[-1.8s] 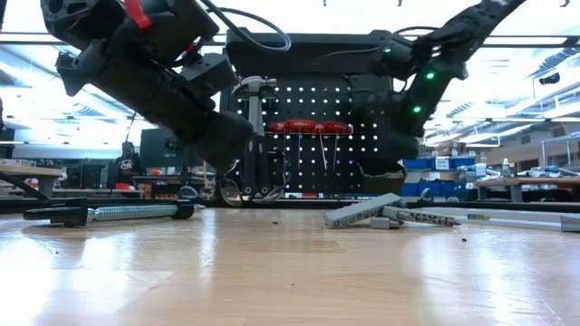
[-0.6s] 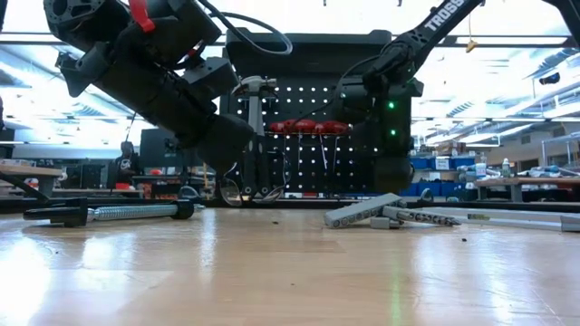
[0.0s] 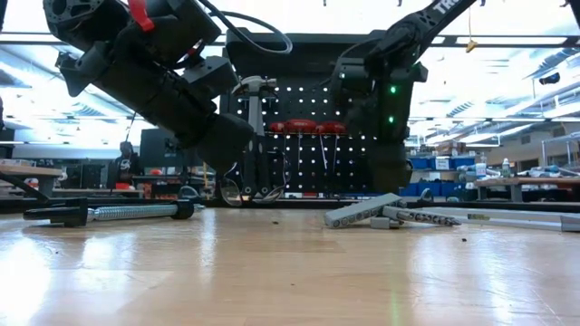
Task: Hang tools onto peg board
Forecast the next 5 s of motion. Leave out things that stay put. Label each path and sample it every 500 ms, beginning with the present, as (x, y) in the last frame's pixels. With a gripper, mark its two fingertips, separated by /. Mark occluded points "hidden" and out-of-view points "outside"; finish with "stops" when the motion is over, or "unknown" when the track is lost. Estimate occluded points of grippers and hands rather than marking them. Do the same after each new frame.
grey bit holder: hidden hidden hidden (388, 172) (388, 172) hidden hidden hidden (382, 151) (374, 168) (371, 200)
robot's left gripper: (235, 152)/(242, 157) (235, 152)/(243, 157) (235, 152)/(243, 157) (235, 153)/(243, 158) (235, 153)/(243, 158) (235, 153)/(243, 159) (235, 153)/(243, 158) (235, 153)/(243, 158) (235, 153)/(243, 159) (238, 155)/(245, 160) (246, 167)/(252, 171)
robot's right gripper: (387, 164)/(387, 164) (384, 129)/(384, 129) (387, 107)/(389, 107) (377, 159)/(384, 153) (385, 175)/(390, 166) (398, 172)/(401, 164) (398, 169)/(398, 168) (393, 164)/(393, 164) (389, 129)/(389, 129) (377, 139)/(377, 139) (360, 144)/(359, 149)

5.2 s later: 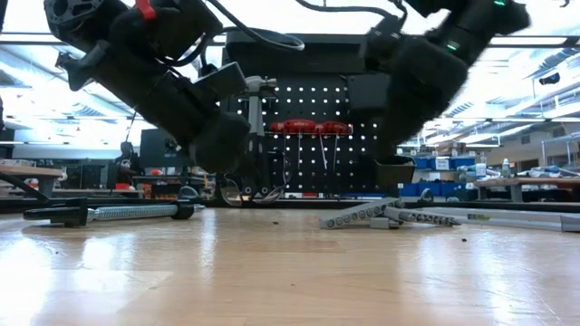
robot's left gripper: (249, 171)/(255, 175) (241, 148)/(248, 153) (208, 120)/(217, 122) (214, 136)/(223, 139) (233, 134)/(242, 133) (237, 103)/(255, 103) (239, 124)/(266, 125) (244, 126)/(265, 127) (254, 125)/(258, 125) (254, 124)/(258, 124) (254, 116)/(258, 117)
robot's right gripper: (370, 156)/(371, 159) (400, 156)/(402, 158) (391, 107)/(391, 111) (368, 150)/(370, 145) (374, 136)/(379, 137) (375, 144)/(381, 144) (375, 144)/(381, 144) (377, 148)/(383, 147) (381, 154)/(387, 154) stops

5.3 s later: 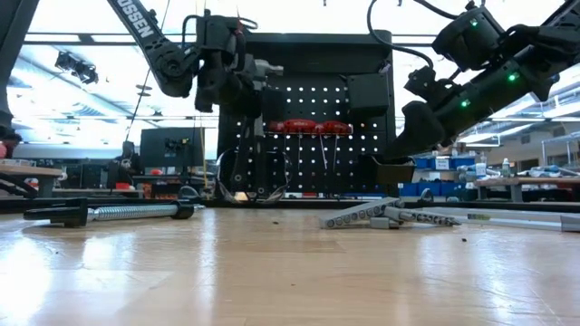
claw hammer with black handle: (252, 123) (253, 113) (216, 154) (206, 185) (213, 206) stops
robot's left gripper: (252, 110)/(257, 111) (260, 99)/(264, 98) (231, 153)/(232, 154) (209, 198)/(205, 199) (220, 192)/(209, 205) (265, 132)/(279, 135) (251, 106)/(267, 107) (253, 107)/(269, 107) (254, 112)/(269, 114) (251, 114)/(262, 116) (257, 115)/(260, 115)

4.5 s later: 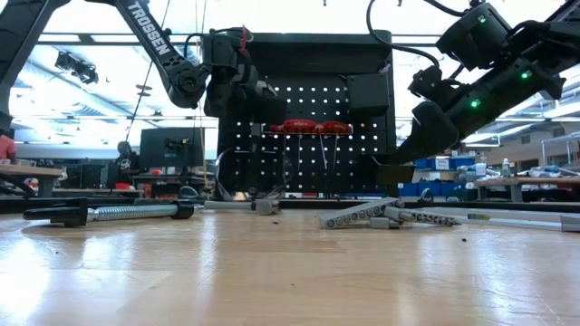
claw hammer with black handle: (213, 206) (213, 206) (213, 206) (213, 206) (206, 205) (171, 205) (149, 205) stops
claw hammer with black handle: (256, 137) (253, 136) (251, 128) (250, 118) (250, 115) (231, 137) (212, 162) (190, 191) (188, 204) stops
robot's left gripper: (251, 114)/(262, 116) (257, 115)/(260, 115) (260, 102)/(263, 103) (257, 93)/(261, 94) (264, 86)/(267, 87) (279, 116)/(281, 117) (234, 160)/(233, 162) (198, 184)/(197, 184) (206, 165)/(207, 166) (218, 119)/(221, 119) (224, 131)/(227, 130)
robot's right gripper: (389, 163)/(394, 163) (389, 163)/(394, 163) (387, 161)/(392, 161) (388, 162)/(393, 162) (389, 161)/(393, 161) (391, 159)/(394, 160) (387, 152)/(391, 154) (389, 151)/(393, 154) (390, 151)/(393, 154) (391, 151)/(394, 154) (398, 77)/(407, 77)

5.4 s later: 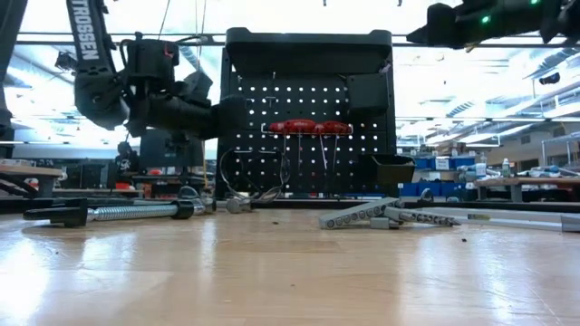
thin black tool: (370, 83) (370, 83) (370, 83) (371, 72) (372, 54) (378, 20) (427, 107) (454, 170) hidden hidden hidden
robot's left gripper: (238, 130)/(241, 129) (256, 134)/(260, 134) (263, 125)/(266, 125) (265, 130)/(269, 130) (265, 133)/(269, 134) (268, 144)/(272, 145) (275, 151)/(278, 152) (273, 158)/(276, 159) (262, 135)/(267, 137) (262, 138)/(267, 139) (260, 143)/(265, 144)
robot's right gripper: (406, 39)/(414, 39) (387, 63)/(395, 64) (366, 66)/(374, 66) (369, 68)/(371, 68) (375, 39)/(377, 39) outside (398, 89)/(398, 89) (438, 162)/(437, 162) (411, 106)/(414, 107) (388, 68)/(396, 68) (372, 69)/(381, 69)

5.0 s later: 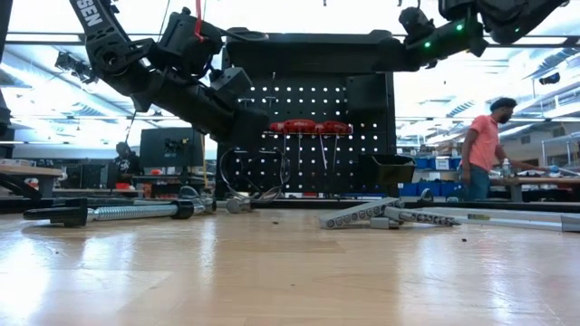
thin grey and black tool: (374, 81) (374, 81) (376, 52) (410, 108) hidden hidden hidden hidden hidden hidden hidden
robot's right gripper: (372, 69)/(381, 69) (376, 63)/(378, 63) outside (400, 106)/(400, 107) (430, 158)/(429, 158) (377, 120)/(378, 119) (346, 67)/(352, 64) (338, 82)/(343, 73) (340, 90)/(353, 79) (337, 72)/(349, 66) (370, 83)/(383, 78)

